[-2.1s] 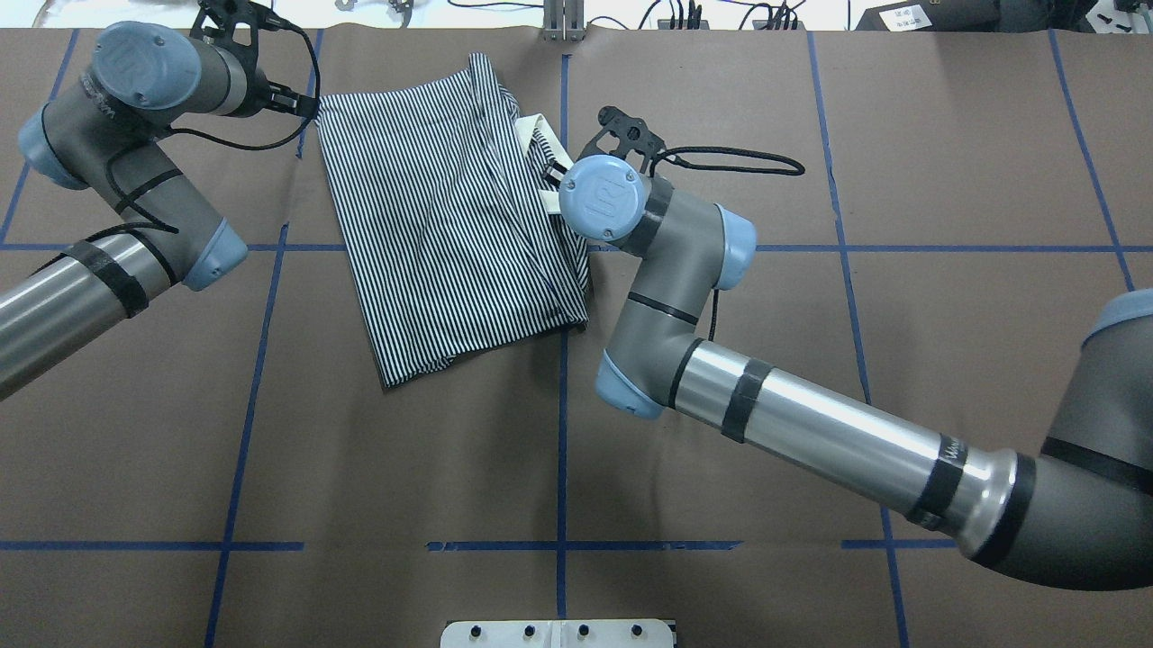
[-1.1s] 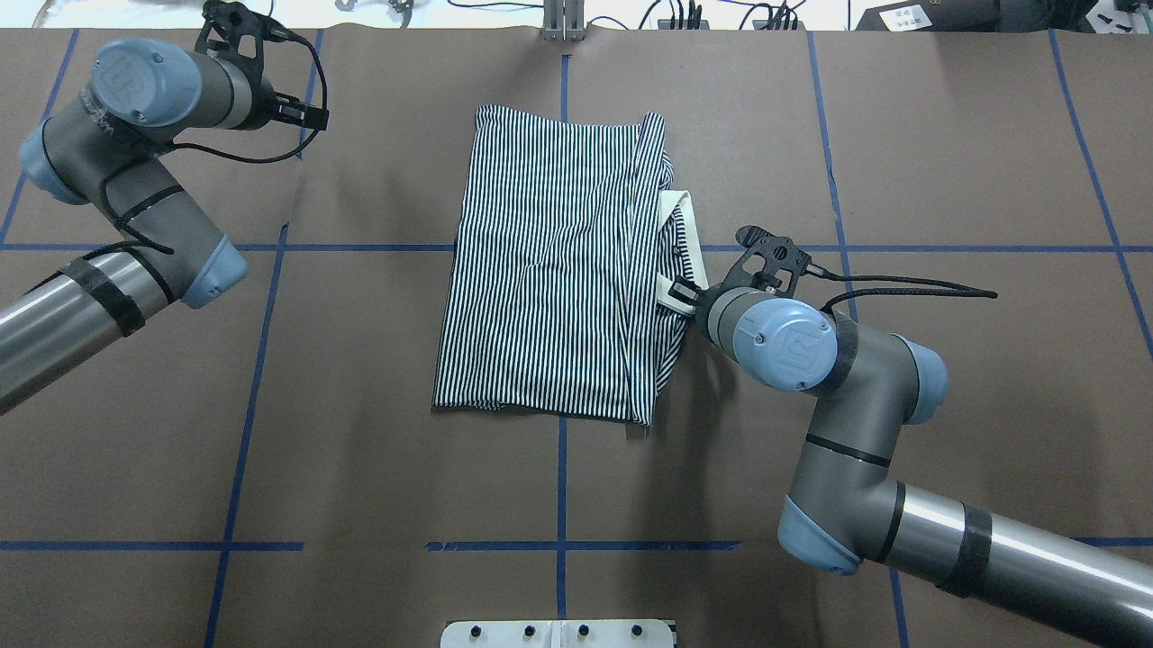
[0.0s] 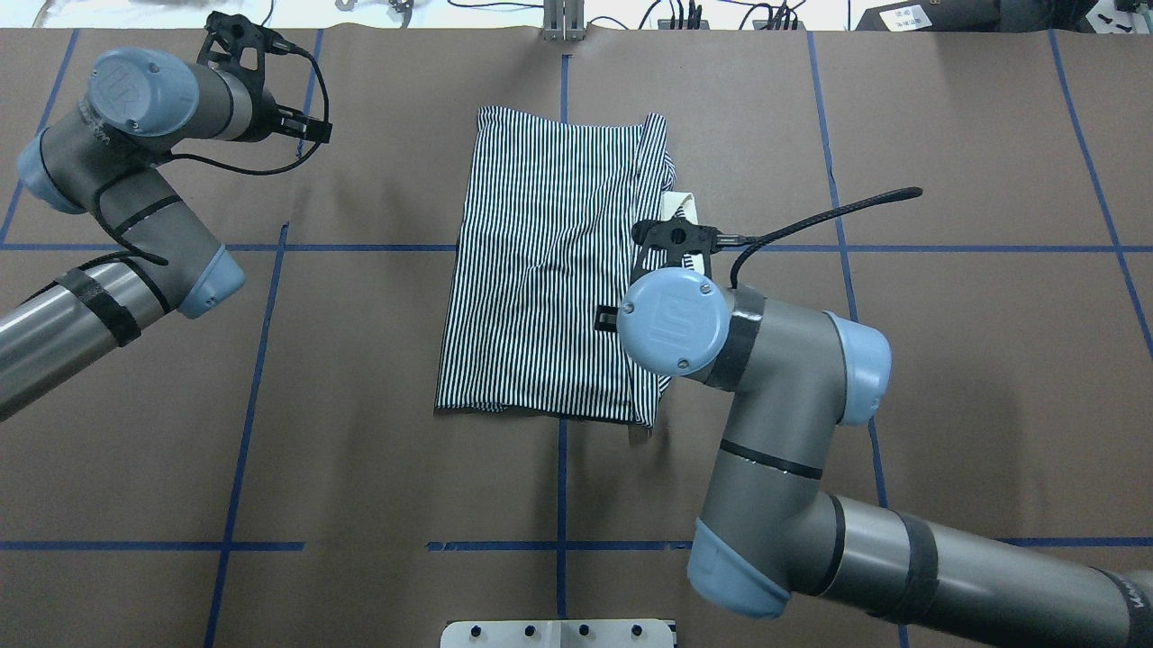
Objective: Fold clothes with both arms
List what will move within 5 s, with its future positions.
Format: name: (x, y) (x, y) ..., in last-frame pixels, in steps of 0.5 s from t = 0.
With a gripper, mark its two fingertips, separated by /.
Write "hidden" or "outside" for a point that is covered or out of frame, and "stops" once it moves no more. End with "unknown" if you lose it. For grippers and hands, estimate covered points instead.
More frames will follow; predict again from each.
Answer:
robot's right gripper: (625, 322)/(696, 331) (596, 392)/(659, 388) (620, 402)/(650, 395) (630, 406)/(649, 401) (642, 405)/(648, 403) (683, 404)/(683, 404) (692, 416)/(725, 406) (654, 391)/(720, 374) (646, 389)/(689, 377) (651, 399)/(676, 392) (660, 400)/(678, 394)

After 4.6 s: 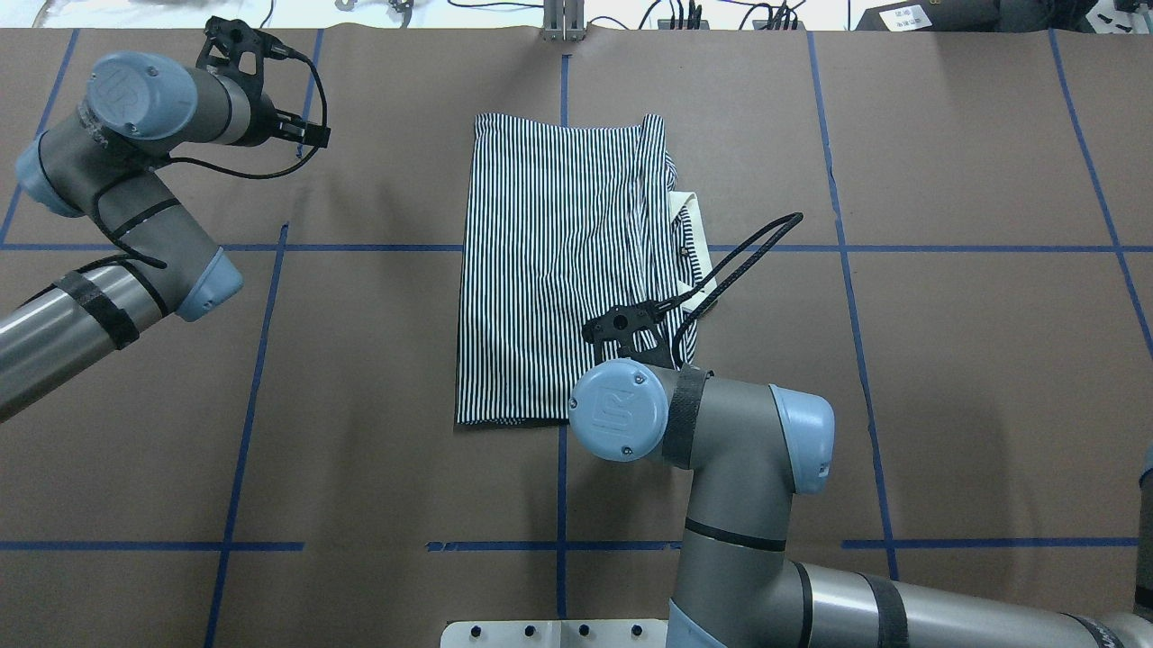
robot's left gripper: (265, 114)/(323, 134) (265, 114)/(323, 134) (267, 115)/(325, 135) (270, 119)/(329, 137) (274, 119)/(332, 137) (311, 139)/(368, 149) (395, 276)/(456, 270) (456, 405)/(508, 387) (463, 419)/(501, 405) stops
robot's right gripper: (653, 401)/(677, 393) (666, 396)/(675, 393) (687, 384)/(687, 384) (725, 400)/(726, 400) (694, 394)/(741, 383) (659, 340)/(732, 333) (673, 327)/(740, 343) (703, 322)/(763, 347) stops

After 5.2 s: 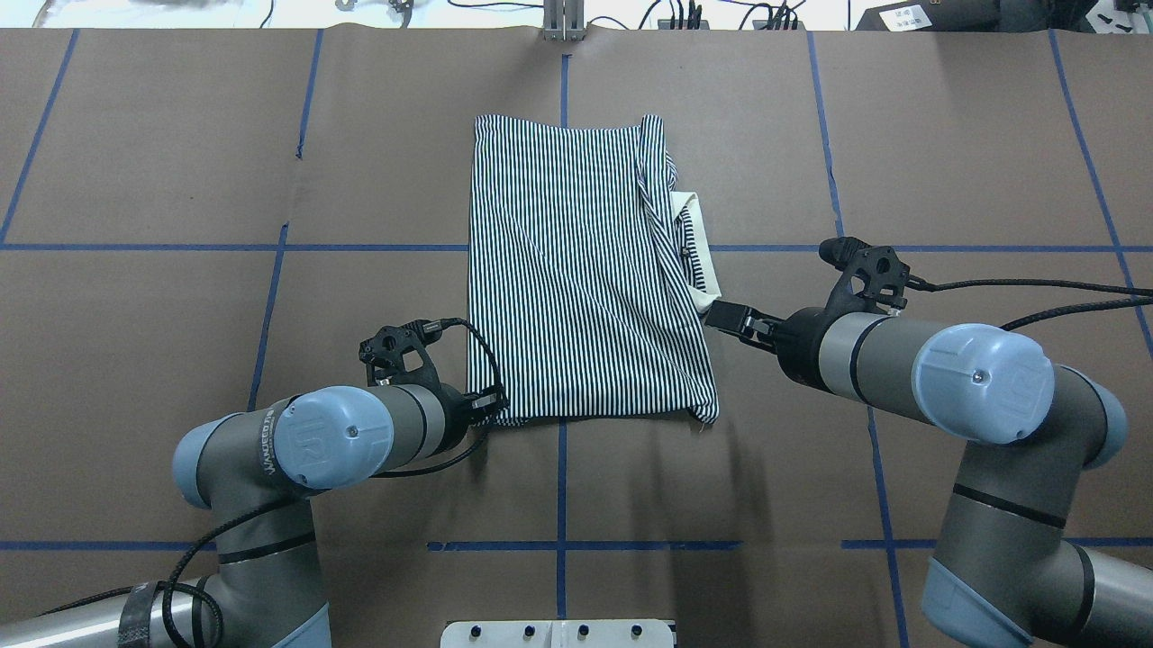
black-and-white striped shirt: (584, 274) (584, 274) (584, 274) (584, 274) (584, 274) (584, 274) (584, 274) (584, 274) (584, 275) (583, 275) (570, 297)
robot's left gripper: (470, 412)/(501, 402) (473, 412)/(501, 402) (488, 407)/(489, 406) stops
robot's right gripper: (709, 318)/(769, 343) (710, 318)/(770, 343) (703, 326)/(763, 352) (637, 359)/(690, 393) (635, 383)/(681, 414) (656, 372)/(700, 401) (655, 376)/(699, 404) (652, 384)/(693, 411) (665, 391)/(679, 401) (660, 381)/(664, 384) (651, 373)/(655, 376)

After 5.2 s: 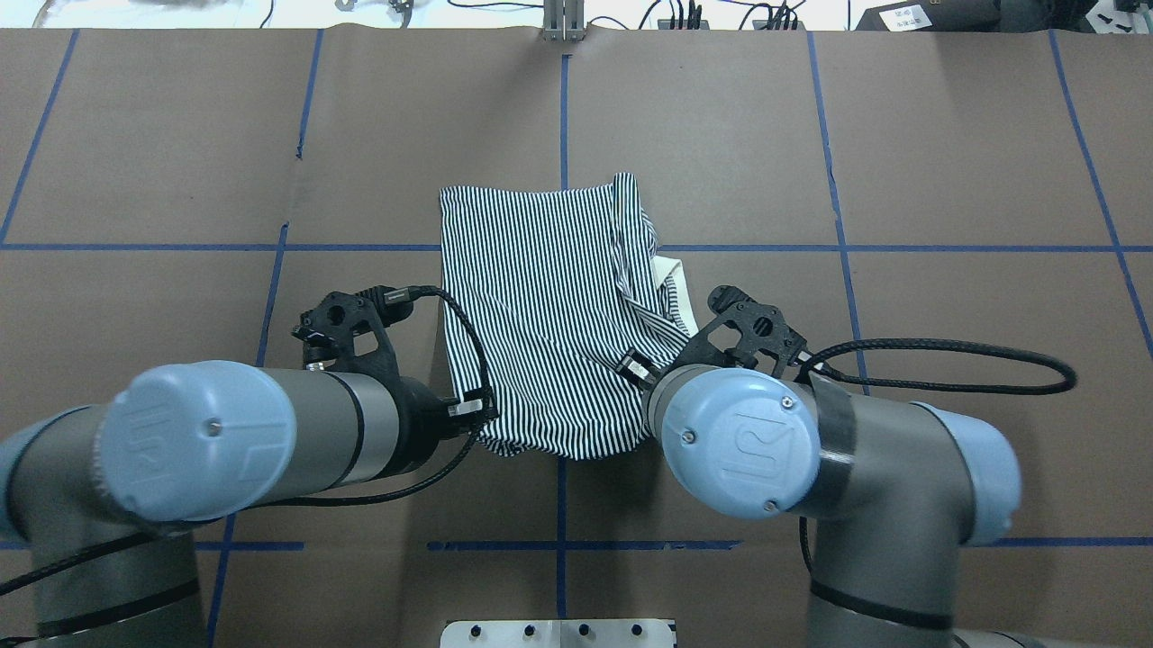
black-and-white striped shirt: (559, 319) (554, 344) (556, 336) (557, 328) (557, 326) (557, 325) (557, 325) (557, 324) (559, 318) stops
robot's left gripper: (474, 418)/(476, 417) (443, 409)/(445, 409) (446, 296)/(448, 295) (448, 251)/(449, 251) (447, 250)/(449, 250) (420, 229)/(445, 228) (359, 204)/(425, 210) (358, 206)/(424, 210) (359, 207)/(426, 210) (372, 226)/(438, 226) (426, 293)/(491, 289)
robot's right gripper: (661, 390)/(665, 393) (662, 405)/(667, 409) (625, 295)/(629, 298) (617, 255)/(621, 258) (613, 252)/(617, 255) (598, 242)/(624, 255) (560, 277)/(621, 300) (563, 307)/(626, 319) (592, 250)/(652, 260) (644, 161)/(705, 171) (660, 146)/(725, 156)

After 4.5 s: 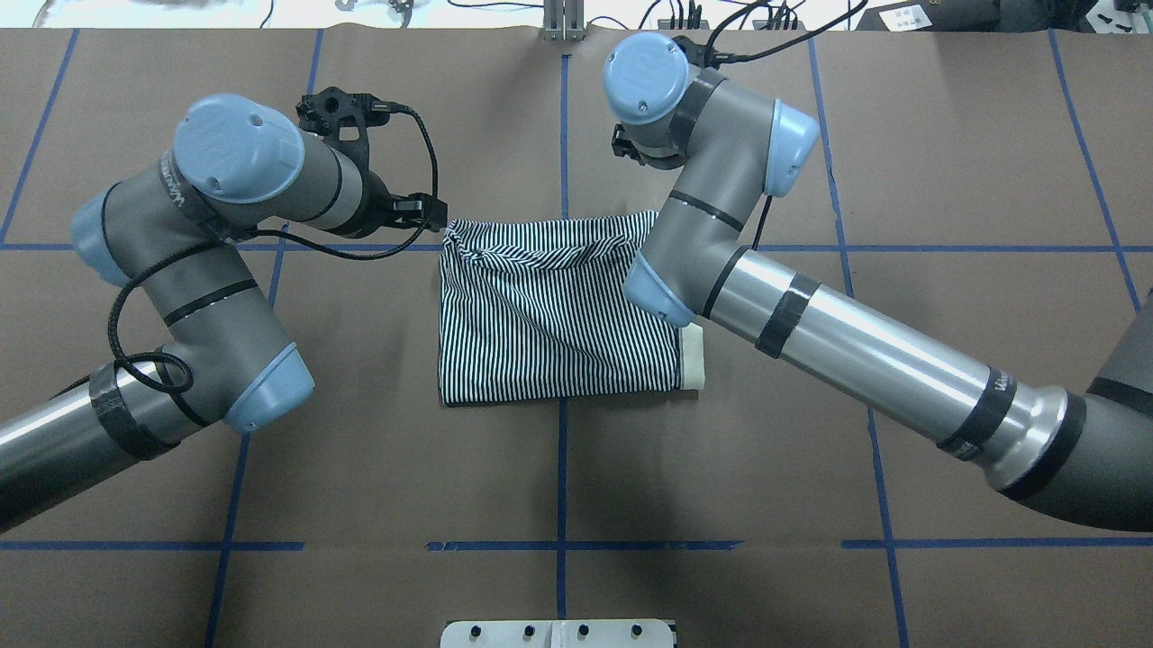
robot's left gripper: (372, 226)/(438, 226) (426, 293)/(491, 289) (442, 289)/(505, 284) (420, 227)/(481, 224) (382, 166)/(443, 168) (349, 171)/(415, 179) (162, 112)/(236, 144) outside outside outside outside
robot's right gripper: (644, 161)/(705, 171) (660, 146)/(725, 156) (662, 155)/(727, 165) (662, 166)/(727, 177) (658, 175)/(722, 185) (693, 193)/(762, 201) (919, 181)/(996, 168) outside outside outside outside

